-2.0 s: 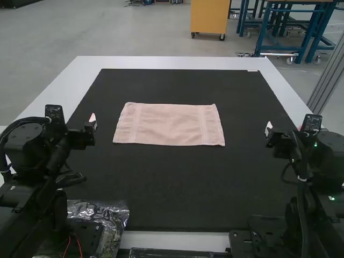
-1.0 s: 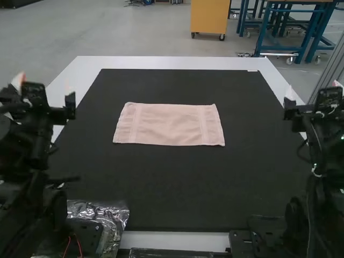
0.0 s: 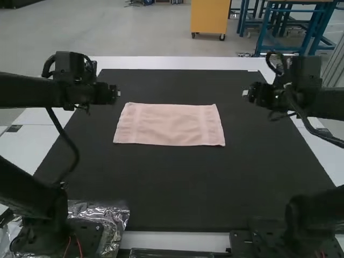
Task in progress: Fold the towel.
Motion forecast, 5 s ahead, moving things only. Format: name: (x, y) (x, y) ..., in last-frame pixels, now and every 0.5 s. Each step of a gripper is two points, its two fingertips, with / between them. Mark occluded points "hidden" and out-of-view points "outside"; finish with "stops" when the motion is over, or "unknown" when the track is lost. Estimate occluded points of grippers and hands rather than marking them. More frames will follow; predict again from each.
robot's left gripper: (93, 94)/(117, 92) (104, 107)/(126, 106) (107, 108)/(128, 107) (108, 109)/(128, 109) (107, 110)/(127, 110) (109, 112)/(128, 112) (111, 114)/(128, 114) (124, 113)/(124, 113) (124, 103)/(124, 103) (121, 106)/(121, 106) (117, 110)/(117, 110)
robot's right gripper: (244, 91)/(266, 94) (227, 103)/(248, 101) (222, 106)/(241, 103) (213, 104)/(231, 101) (208, 110)/(225, 107) (207, 114)/(223, 110) (207, 113)/(223, 110) (217, 112)/(217, 112) (221, 101)/(221, 101) (224, 107)/(224, 107) (226, 117)/(226, 117)

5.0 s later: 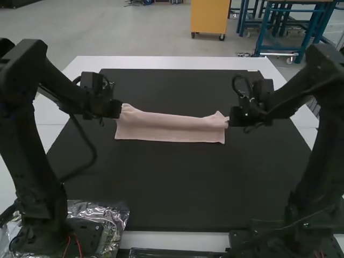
pink towel: (171, 126) (170, 132) (170, 132) (170, 132) (187, 130) (199, 128) (187, 128) (178, 128) (170, 129) stops
robot's left gripper: (117, 110)/(117, 110) (110, 127)/(119, 128) (94, 116)/(116, 116) (93, 110)/(115, 110) (92, 108)/(114, 108) (90, 102)/(113, 103) (86, 100)/(110, 101) (86, 101)/(109, 103) (86, 101)/(109, 103) (86, 98)/(110, 99) (85, 95)/(110, 97)
robot's right gripper: (226, 117)/(226, 117) (218, 130)/(234, 129) (216, 124)/(232, 124) (209, 132)/(225, 130) (221, 132)/(221, 132) (238, 113)/(238, 113) (192, 115)/(192, 115) (167, 118)/(167, 118) (146, 107)/(159, 103) (170, 99)/(170, 99) (165, 115)/(165, 115)

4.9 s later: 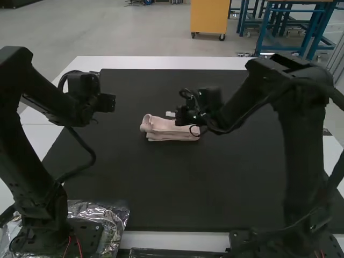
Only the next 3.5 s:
robot's left gripper: (85, 95)/(110, 97) (81, 84)/(107, 86) (84, 63)/(111, 65) (58, 22)/(93, 27) outside outside outside/(35, 37) (46, 87)/(81, 87)
robot's right gripper: (166, 111)/(166, 111) (164, 125)/(164, 125) (163, 118)/(163, 118) (189, 29)/(209, 29) outside (333, 6)/outside (303, 48)/(343, 49) (260, 98)/(290, 89)

